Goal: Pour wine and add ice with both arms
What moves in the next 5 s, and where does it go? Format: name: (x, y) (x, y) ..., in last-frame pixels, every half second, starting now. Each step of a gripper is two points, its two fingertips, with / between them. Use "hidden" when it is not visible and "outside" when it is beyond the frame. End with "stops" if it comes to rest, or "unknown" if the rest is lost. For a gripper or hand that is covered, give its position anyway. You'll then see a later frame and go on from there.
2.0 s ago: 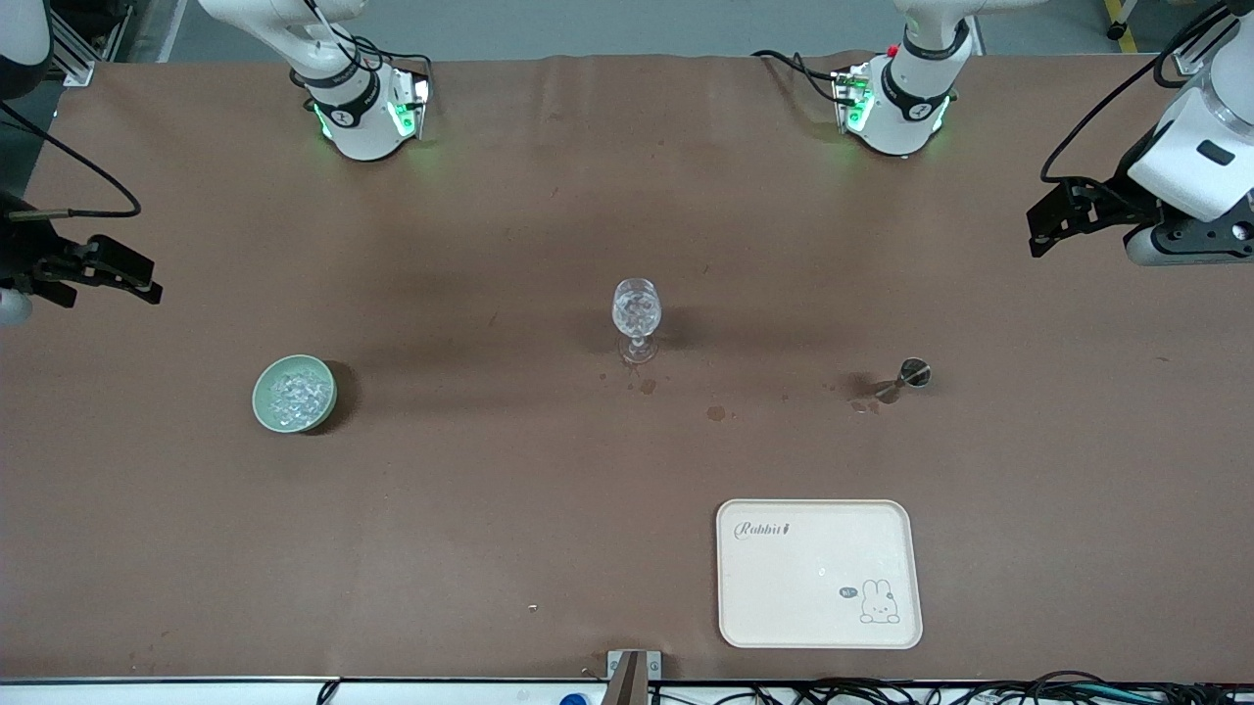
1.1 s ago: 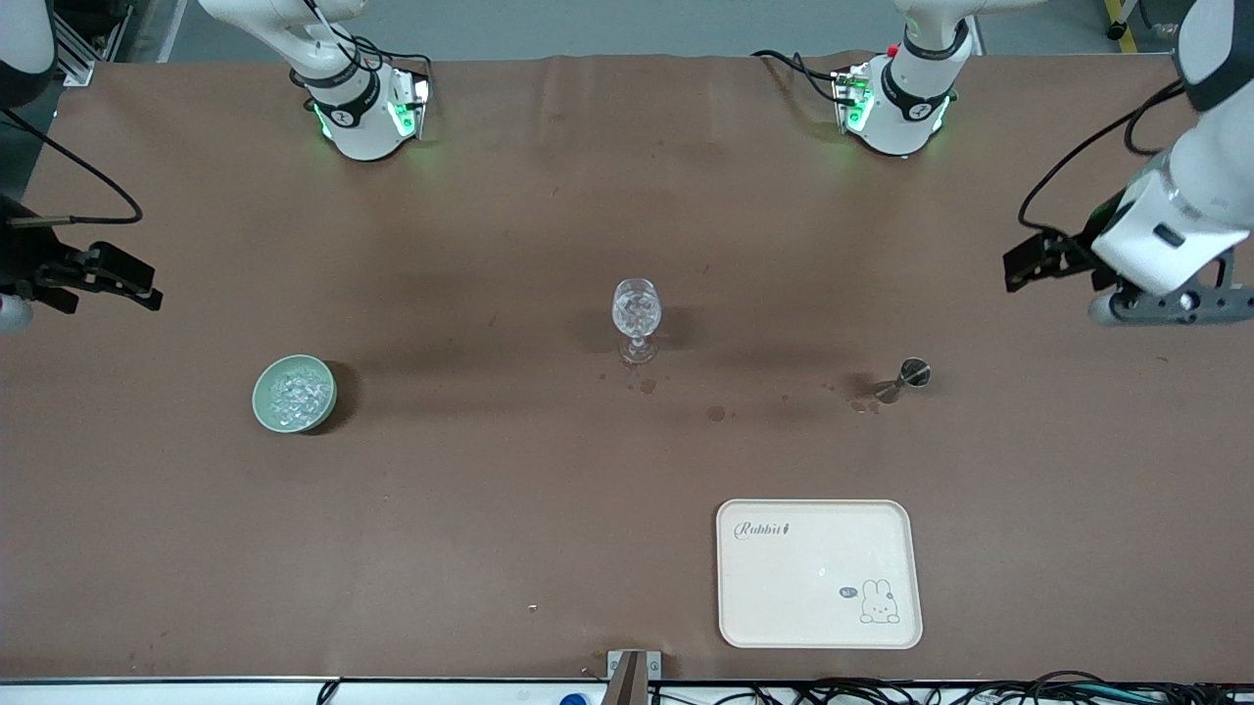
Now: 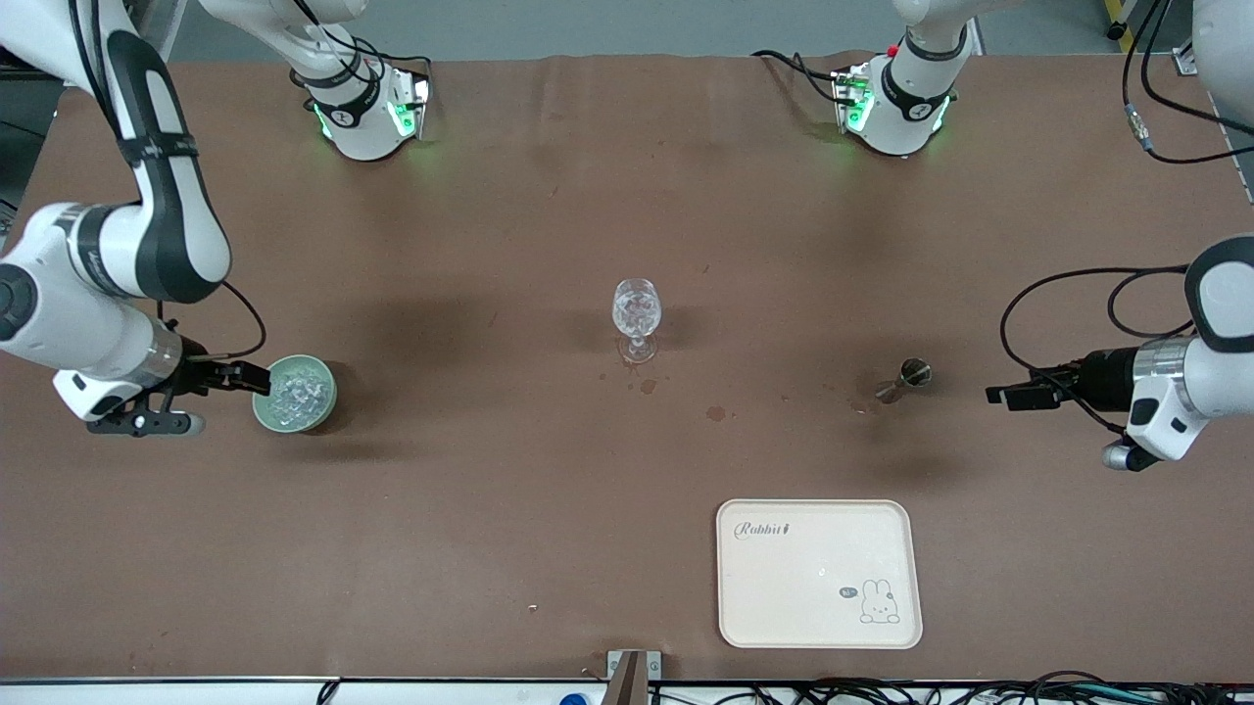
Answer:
robot's left gripper: (988, 395)/(1028, 378) (954, 409)/(976, 379) (934, 409)/(943, 374) (920, 409)/(927, 373) (914, 412)/(923, 367) (904, 409)/(912, 364) (896, 403)/(903, 362) (891, 392)/(895, 368) (891, 385)/(893, 374) stops
robot's right gripper: (206, 389)/(263, 389) (236, 396)/(289, 396) (255, 398)/(302, 398) (272, 396)/(313, 395) (281, 392)/(318, 391) (292, 394)/(305, 393) (288, 397)/(302, 397) (255, 405)/(270, 405) (191, 398)/(208, 398) (131, 360)/(150, 360) (105, 311)/(126, 311)

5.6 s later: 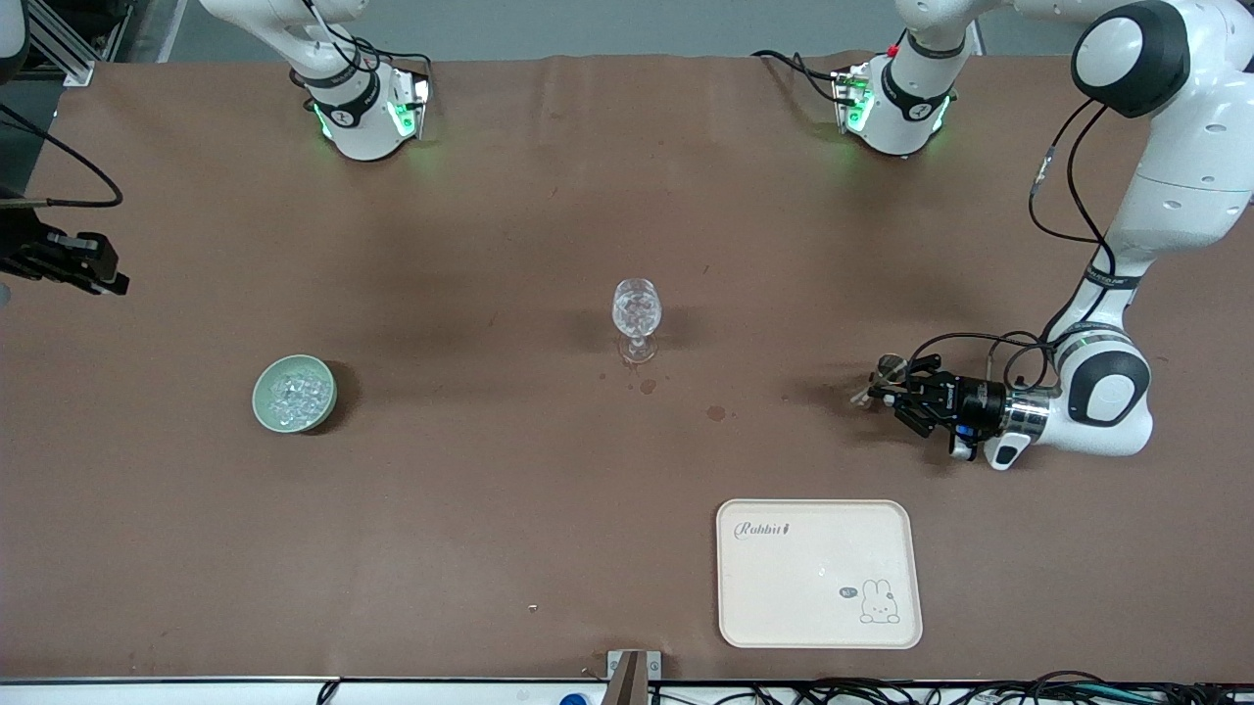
steel jigger: (878, 380) (846, 367) (793, 344) (736, 317) (687, 293) (673, 288) (665, 289) (660, 288) stops
robot's left gripper: (868, 389)/(869, 378) (837, 377)/(839, 365) (778, 355)/(783, 343) (720, 326)/(724, 313) (690, 310)/(695, 297) (685, 306)/(689, 293) (679, 306)/(683, 293) stops
robot's right gripper: (104, 287)/(124, 287) (107, 287)/(128, 287) (109, 287)/(130, 287) (113, 288)/(133, 287) (113, 288)/(133, 287) (113, 288)/(133, 287) (113, 288)/(133, 287) (116, 288)/(136, 287) (125, 288)/(145, 288) stops

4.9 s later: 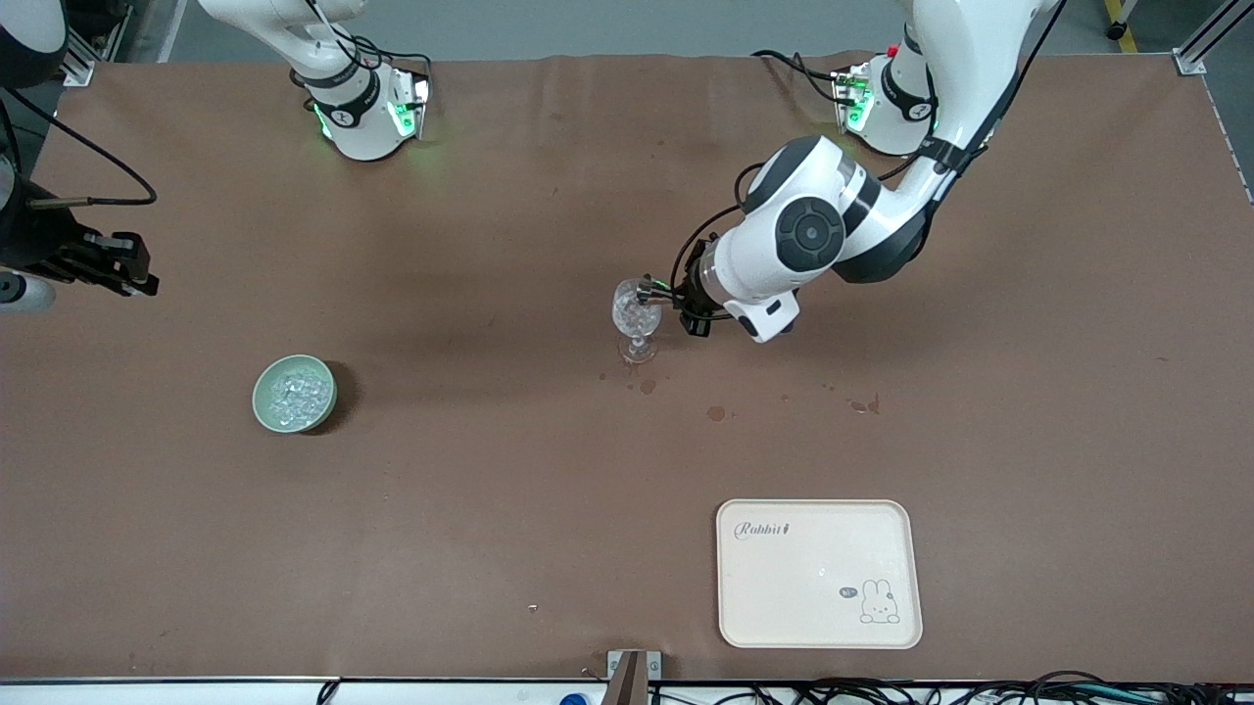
steel jigger: (654, 292) (654, 291) (653, 290) (690, 331) (760, 408) (831, 484) (866, 520) (883, 539) stops
robot's left gripper: (678, 304)/(679, 291) (680, 299)/(681, 286) (684, 302)/(685, 289) (676, 305)/(677, 291) (738, 384)/(739, 369) (815, 494)/(813, 478) (861, 538)/(856, 523) (884, 554)/(878, 541) (879, 558)/(873, 545) (871, 554)/(865, 542) (870, 554)/(863, 540)
robot's right gripper: (133, 289)/(154, 288) (134, 288)/(154, 287) (135, 288)/(155, 287) (135, 288)/(155, 287) (146, 289)/(166, 289) (297, 296)/(316, 297) (479, 315)/(497, 317) (585, 303)/(602, 305) (620, 297)/(636, 300) (622, 302)/(639, 304) (610, 290)/(663, 297)

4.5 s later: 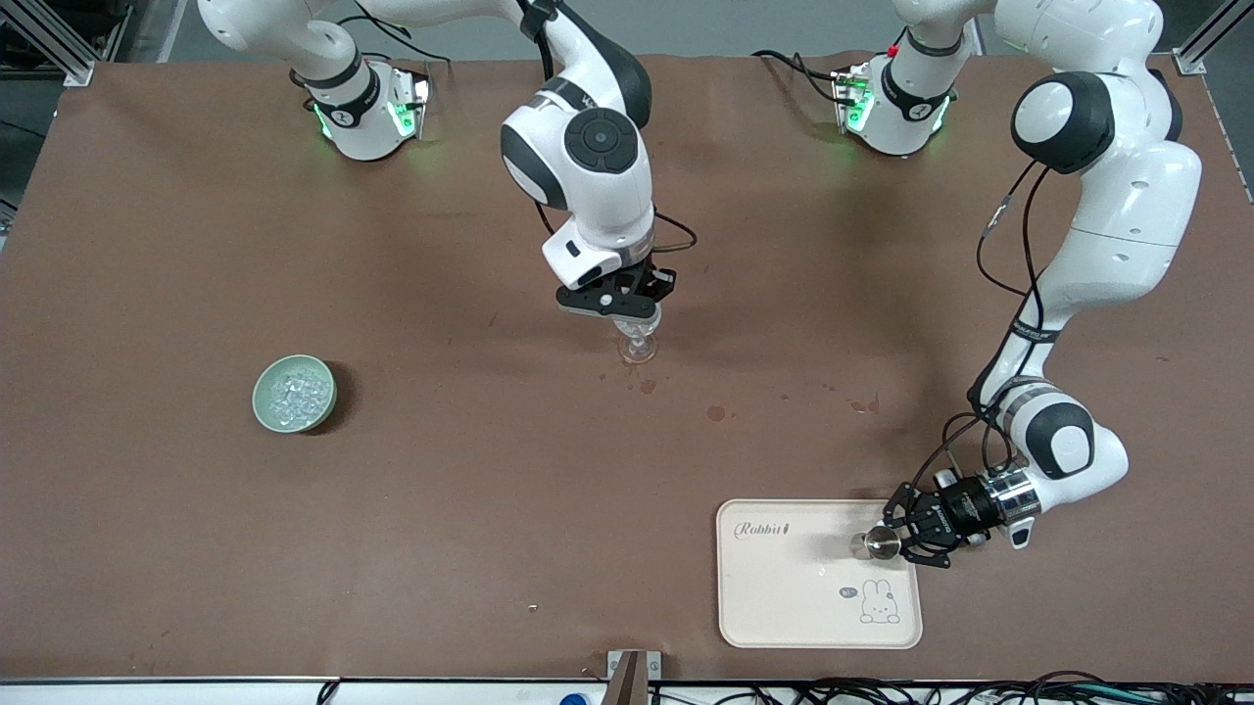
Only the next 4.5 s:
robot's left gripper: (871, 554)/(865, 542) (870, 554)/(863, 540) (877, 559)/(865, 535) (908, 558)/(887, 502) (952, 526)/(947, 471) (1009, 482)/(1024, 430) (1026, 404)/(1076, 371) (1054, 345)/(1132, 331) (1072, 266)/(1158, 258) (1052, 223)/(1132, 218)
robot's right gripper: (621, 302)/(640, 304) (610, 290)/(664, 297) (564, 301)/(624, 310) (349, 343)/(416, 354) (170, 347)/(236, 363) (67, 330)/(140, 340) (21, 289)/(101, 296) (3, 240)/(89, 243) stops

